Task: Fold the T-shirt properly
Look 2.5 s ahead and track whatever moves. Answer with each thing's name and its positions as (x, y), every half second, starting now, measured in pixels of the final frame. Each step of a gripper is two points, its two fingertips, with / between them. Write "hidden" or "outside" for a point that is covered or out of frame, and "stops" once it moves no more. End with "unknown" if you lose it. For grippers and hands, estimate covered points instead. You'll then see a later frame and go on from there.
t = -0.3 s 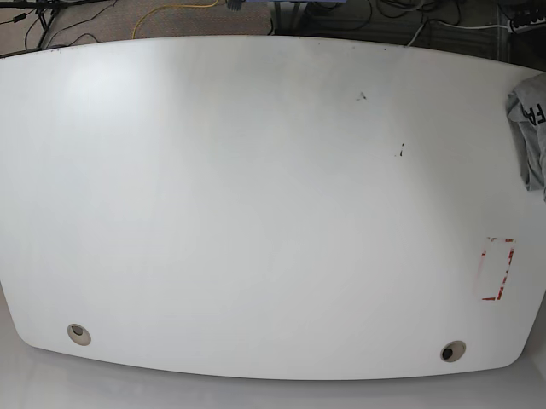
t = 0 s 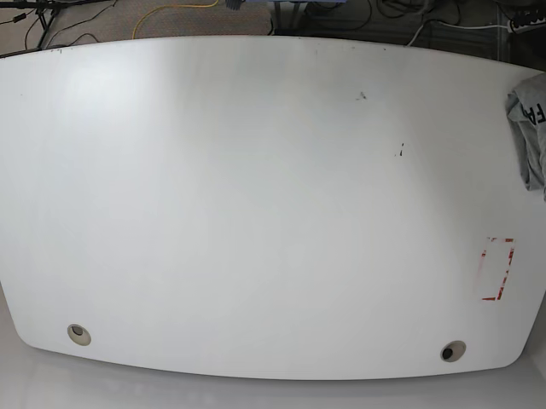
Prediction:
robot's left gripper: outside outside outside (404, 17)/(384, 17) (403, 18)/(383, 17) (396, 17)/(376, 16)
robot's right gripper: outside outside outside (212, 12)/(207, 12) (217, 15)/(211, 15) (217, 19)/(212, 20)

